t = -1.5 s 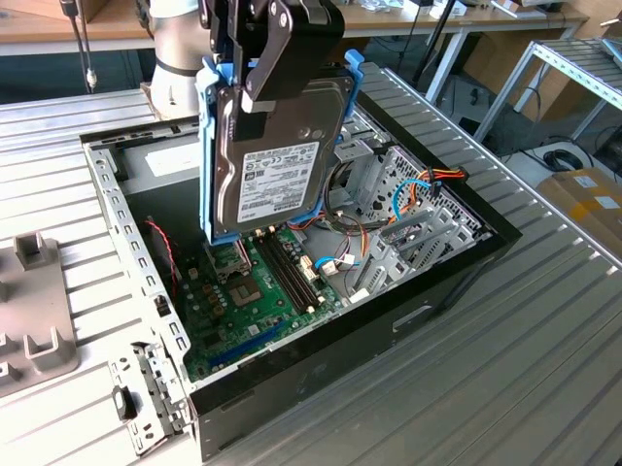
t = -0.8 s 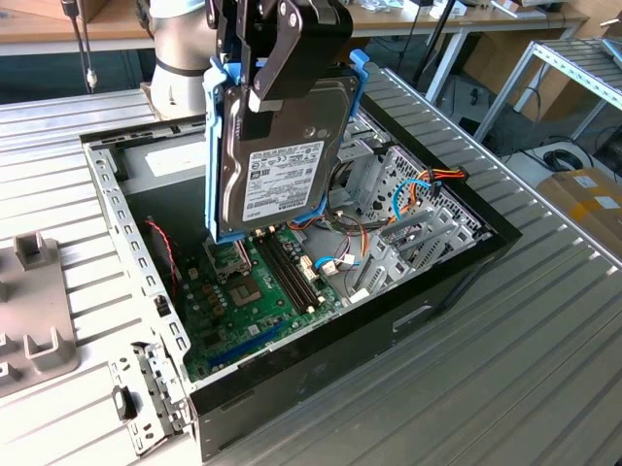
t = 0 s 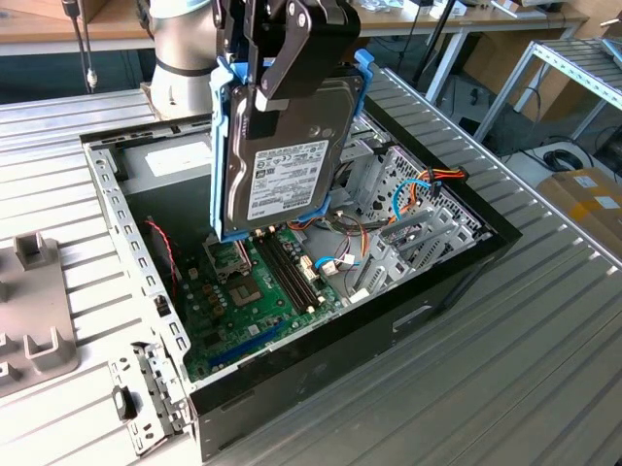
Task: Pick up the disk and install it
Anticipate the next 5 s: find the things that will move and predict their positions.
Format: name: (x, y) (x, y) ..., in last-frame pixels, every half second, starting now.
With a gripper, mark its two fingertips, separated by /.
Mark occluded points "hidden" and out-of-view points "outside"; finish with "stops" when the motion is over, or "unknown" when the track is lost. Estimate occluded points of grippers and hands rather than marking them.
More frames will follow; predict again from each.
hard disk in blue caddy: (284, 147) (288, 146) (292, 146) (296, 145) (300, 145) (304, 144) (308, 144) (312, 143) (315, 143) (319, 142) (322, 141)
gripper: (254, 114)/(270, 137) (258, 114)/(274, 137) (262, 113)/(278, 136) (266, 113)/(282, 135) (270, 112)/(287, 135) (274, 111)/(290, 134) (278, 111)/(295, 133) (282, 110)/(299, 132) (287, 110)/(303, 132) (291, 110)/(307, 131) (294, 109)/(311, 131)

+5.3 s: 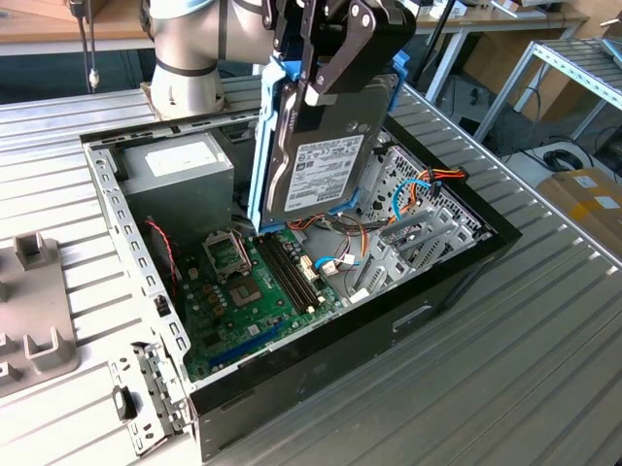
hard disk in blue caddy: (325, 141) (328, 140) (331, 140) (335, 139) (338, 138) (339, 137) (339, 137) (333, 131) (332, 130) (335, 134) (338, 138)
gripper: (296, 109)/(313, 130) (300, 109)/(317, 130) (304, 108)/(321, 129) (308, 108)/(325, 129) (312, 107)/(329, 128) (313, 105)/(330, 126) (313, 104)/(330, 126) (308, 98)/(325, 121) (308, 100)/(327, 122) (312, 104)/(331, 126) (317, 109)/(336, 132)

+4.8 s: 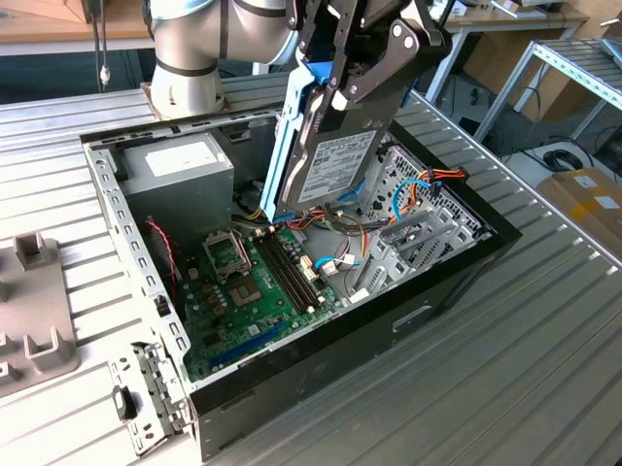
hard disk in blue caddy: (337, 137) (339, 140) (342, 143) (344, 146) (346, 149) (348, 152) (349, 153) (350, 155) (351, 157) (352, 160) (354, 162)
gripper: (315, 107)/(334, 130) (319, 111)/(338, 134) (321, 114)/(341, 137) (324, 117)/(343, 141) (325, 120)/(345, 144) (327, 123)/(346, 147) (328, 125)/(347, 149) (329, 127)/(349, 151) (330, 129)/(350, 153) (332, 131)/(351, 155) (334, 134)/(353, 158)

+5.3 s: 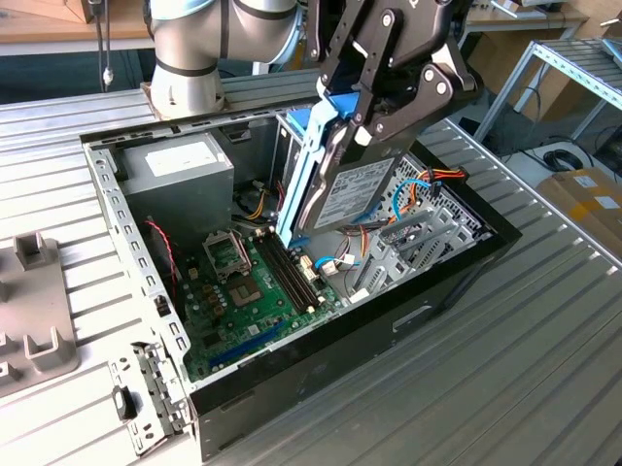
hard disk in blue caddy: (355, 163) (356, 166) (357, 167) (359, 168) (360, 169) (362, 170) (363, 171) (365, 173) (368, 173) (371, 174) (375, 174)
gripper: (335, 135)/(354, 160) (336, 137)/(356, 162) (338, 139)/(357, 163) (339, 140)/(359, 164) (341, 141)/(360, 165) (342, 142)/(362, 166) (344, 144)/(364, 168) (346, 145)/(366, 169) (348, 145)/(368, 170) (353, 146)/(373, 170) (358, 146)/(378, 169)

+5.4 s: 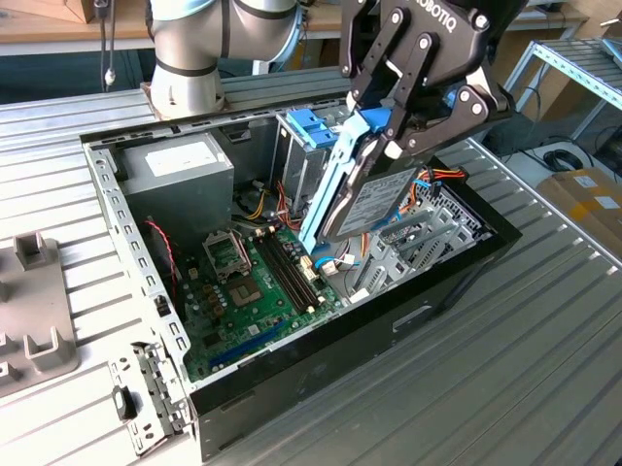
hard disk in blue caddy: (378, 175) (380, 175) (382, 175) (384, 175) (386, 174) (387, 174) (389, 174) (391, 174) (393, 173) stops
gripper: (361, 146)/(381, 170) (363, 146)/(383, 170) (365, 146)/(384, 169) (367, 146)/(386, 169) (369, 146)/(388, 169) (371, 145)/(390, 168) (372, 145)/(392, 168) (374, 145)/(394, 168) (377, 145)/(396, 167) stops

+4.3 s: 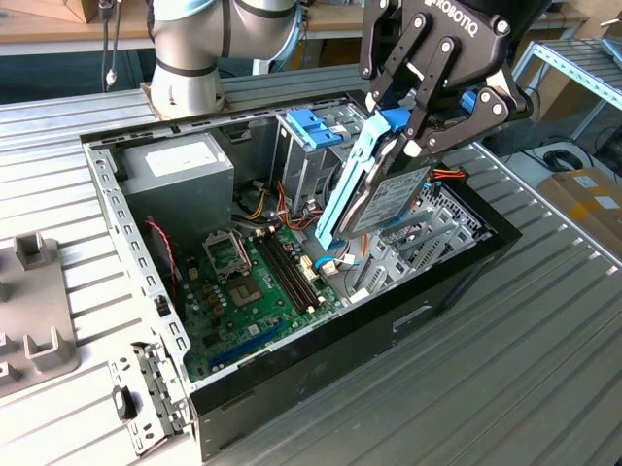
hard disk in blue caddy: (394, 173) (396, 173) (398, 173) (400, 173) (402, 173) (404, 173) (407, 173) (409, 173) (411, 173) (412, 173) (418, 173)
gripper: (378, 144)/(398, 167) (381, 144)/(400, 167) (383, 144)/(402, 167) (384, 144)/(404, 167) (387, 144)/(407, 166) (390, 144)/(409, 166) (392, 144)/(411, 166) (394, 144)/(413, 166) (396, 144)/(416, 166) stops

